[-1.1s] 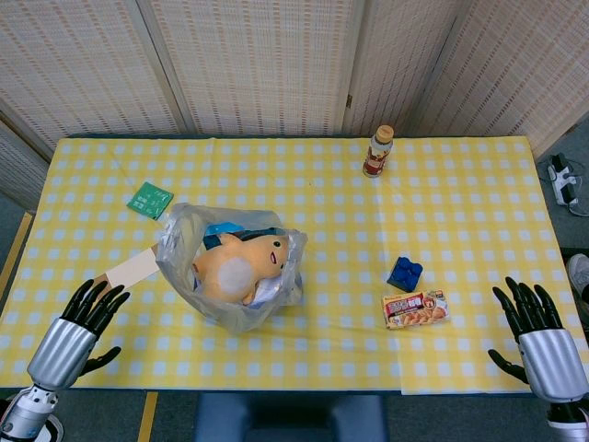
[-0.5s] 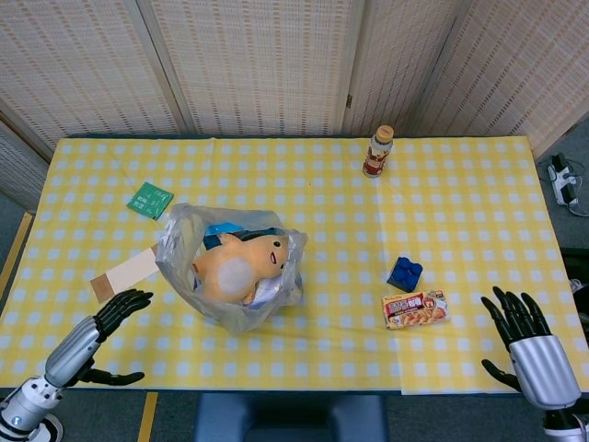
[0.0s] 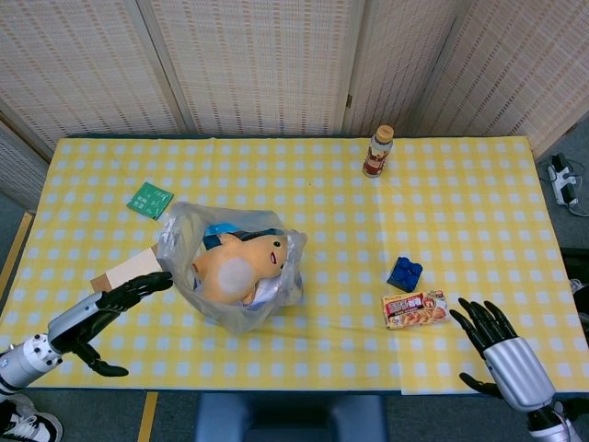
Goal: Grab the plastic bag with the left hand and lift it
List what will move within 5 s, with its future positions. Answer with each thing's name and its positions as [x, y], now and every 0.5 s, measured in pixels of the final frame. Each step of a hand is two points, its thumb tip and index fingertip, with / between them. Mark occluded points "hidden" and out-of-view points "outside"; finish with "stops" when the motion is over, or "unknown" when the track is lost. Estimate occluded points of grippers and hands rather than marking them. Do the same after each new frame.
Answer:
translucent plastic bag: [231, 264] [232, 258] [229, 262] [229, 262] [231, 263] [236, 265] [239, 268] [241, 272] [244, 276] stops
left robot hand: [128, 373]/[172, 284] [132, 334]/[170, 248] [125, 328]/[164, 243] [144, 324]/[182, 243] [164, 323]/[205, 248] [183, 331]/[230, 264] [197, 334]/[246, 272] [204, 339]/[254, 277] [210, 347]/[260, 286] [215, 353]/[269, 295] [226, 362]/[283, 304]
right robot hand: [460, 375]/[450, 311] [464, 375]/[454, 310] [464, 371]/[455, 307] [466, 370]/[458, 305] [467, 370]/[459, 305] [468, 370]/[460, 305] [470, 370]/[463, 304] [472, 369]/[466, 304] stops

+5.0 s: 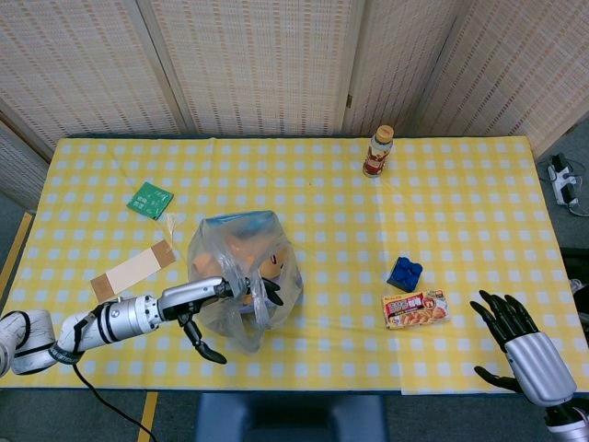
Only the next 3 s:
translucent plastic bag: [245, 277] [245, 278] [246, 278] [249, 280] [252, 283] [251, 284] [249, 296]
orange plush toy: [239, 267] [239, 267] [239, 267] [240, 269] [244, 276] [248, 284] [247, 299]
blue package: [239, 228] [239, 228] [239, 229] [238, 233] [238, 242] [243, 248] [249, 278]
left robot hand: [226, 362]/[283, 304] [236, 364]/[295, 303] [243, 363]/[308, 298] [246, 364]/[311, 307] [250, 359]/[279, 334] [259, 325]/[237, 330] [250, 282]/[214, 298]

